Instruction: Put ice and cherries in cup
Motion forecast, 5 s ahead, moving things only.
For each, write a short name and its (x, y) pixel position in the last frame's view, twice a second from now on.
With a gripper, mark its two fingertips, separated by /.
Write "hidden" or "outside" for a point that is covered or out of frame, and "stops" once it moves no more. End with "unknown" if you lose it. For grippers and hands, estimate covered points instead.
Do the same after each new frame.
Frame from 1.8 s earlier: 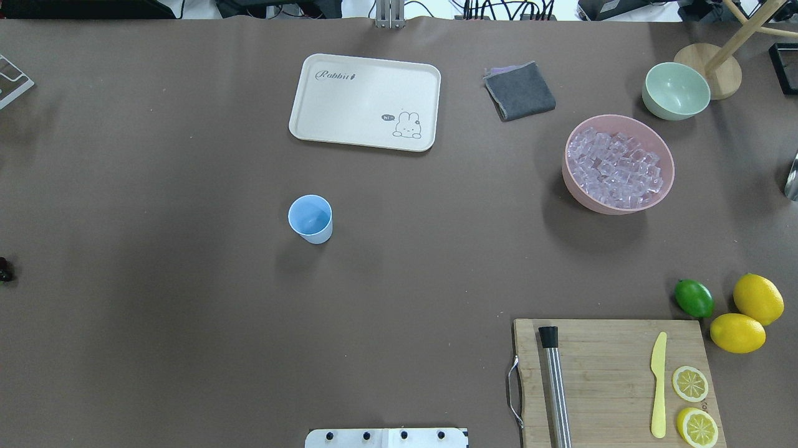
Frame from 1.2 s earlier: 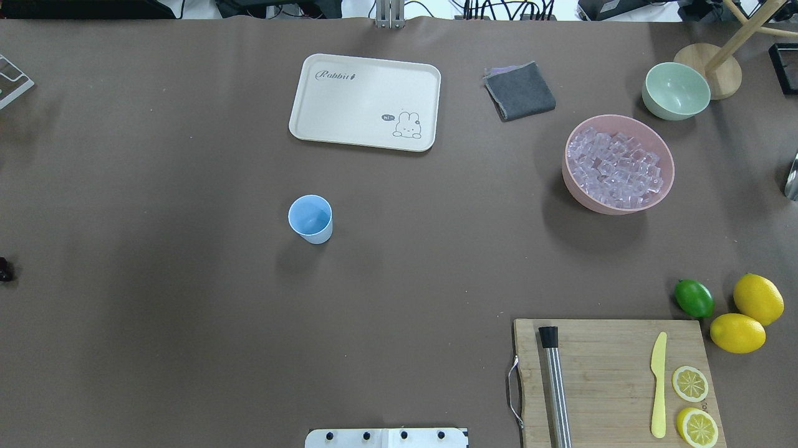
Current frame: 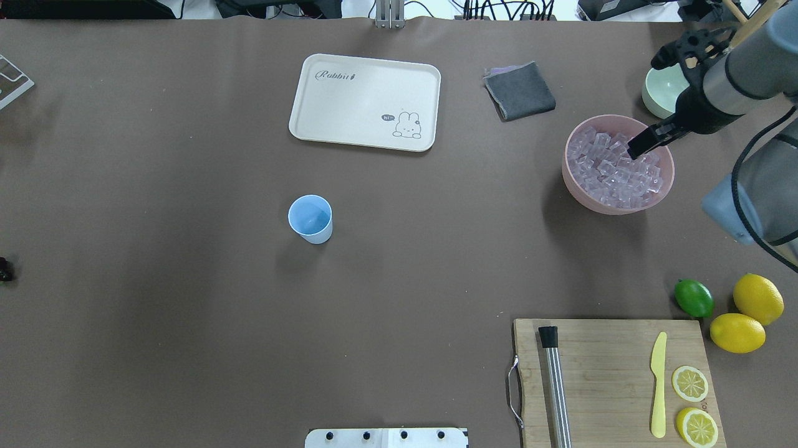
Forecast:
clear ice cube: (620, 178) hidden hidden hidden hidden (620, 178) (620, 178) (620, 178) (601, 148) (565, 116) (438, 139)
robot's right gripper: (619, 168)/(659, 146) (606, 191)/(641, 168) (616, 190)/(630, 180) (617, 193)/(636, 181) (615, 182)/(636, 170) (611, 171)/(632, 159) (612, 174)/(630, 163) (615, 175)/(626, 168) (605, 153)/(617, 147) (544, 114)/(559, 109) (405, 155)/(421, 153)

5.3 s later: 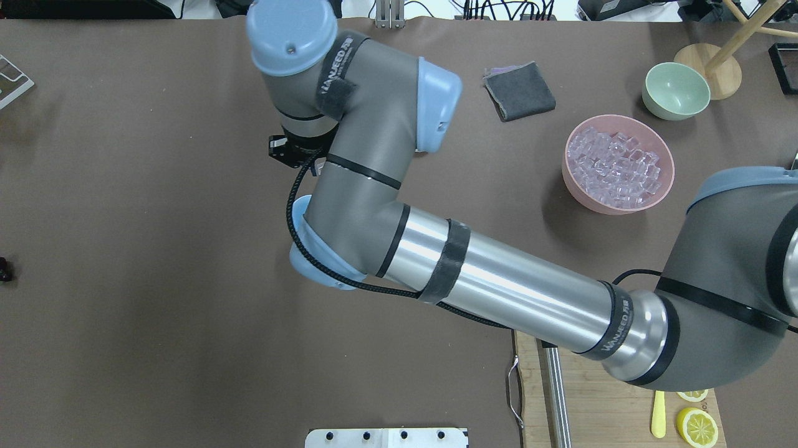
clear ice cube: (319, 167) hidden hidden (314, 221) stops
clear ice cube: (615, 188) (615, 188) (615, 188) (615, 188) hidden (615, 189) (617, 194) (619, 199) (620, 204) (615, 193) (563, 166)
pink bowl of ice: (618, 164) (618, 164) (618, 164) (618, 164) (618, 164) (619, 165) (621, 171) (624, 177) (625, 183) (620, 176) (617, 168)
robot's right gripper: (322, 170)/(339, 169) (297, 191)/(313, 190) (296, 204)/(317, 203) (357, 174)/(403, 169) (521, 161)/(561, 147) (585, 167)/(621, 150) (614, 183)/(647, 165) (615, 194)/(646, 177) (621, 202)/(645, 189) (617, 195)/(638, 184) (594, 149)/(617, 137)

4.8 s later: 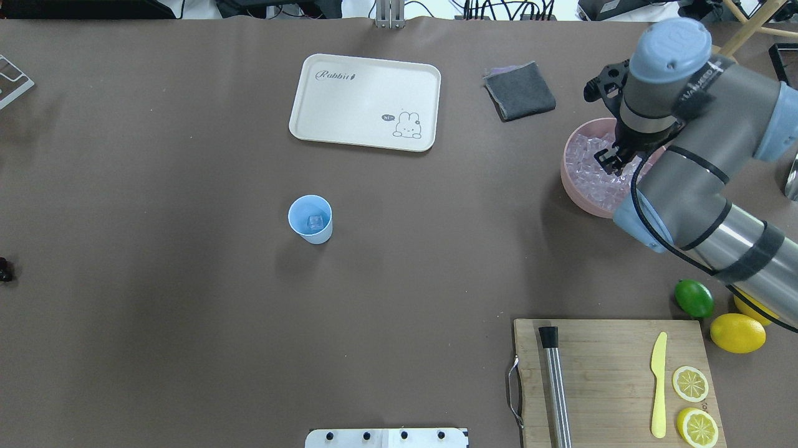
clear ice cube: (615, 172) (509, 161) (369, 186) hidden hidden hidden (308, 227) stops
robot's left gripper: outside outside outside outside outside outside outside outside outside outside/(16, 246) outside/(24, 259)
robot's right gripper: (615, 172)/(637, 160) (541, 143)/(566, 134) (358, 187)/(384, 185) (305, 206)/(331, 204) (295, 210)/(321, 208) (290, 210)/(332, 207) (333, 196)/(385, 194) (543, 159)/(589, 152) (750, 126)/(790, 116) outside outside

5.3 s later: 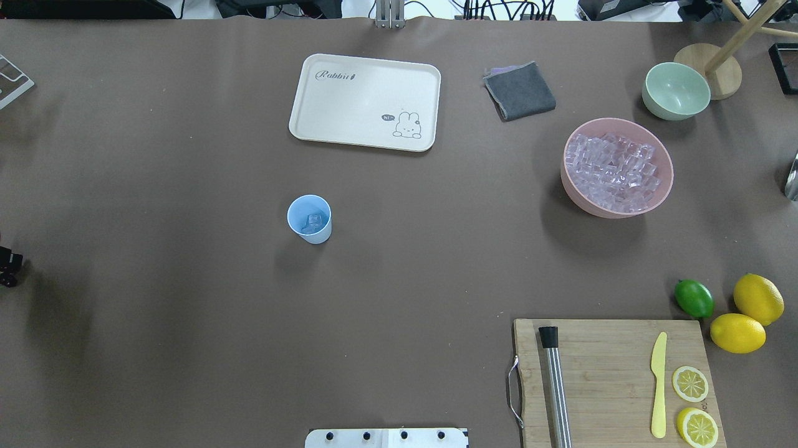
pair of dark cherries: (6, 274) (17, 273) (53, 238) (173, 124) (289, 166) (306, 184) (310, 201) (314, 214) stops
robot's left gripper: (7, 260)/(21, 261) (16, 259)/(25, 259) (72, 194)/(81, 194) (163, 114)/(175, 111) (285, 160)/(297, 155) (294, 173)/(306, 168) (296, 181)/(310, 176) (270, 190)/(314, 174) (175, 170)/(227, 160) outside/(38, 97) outside

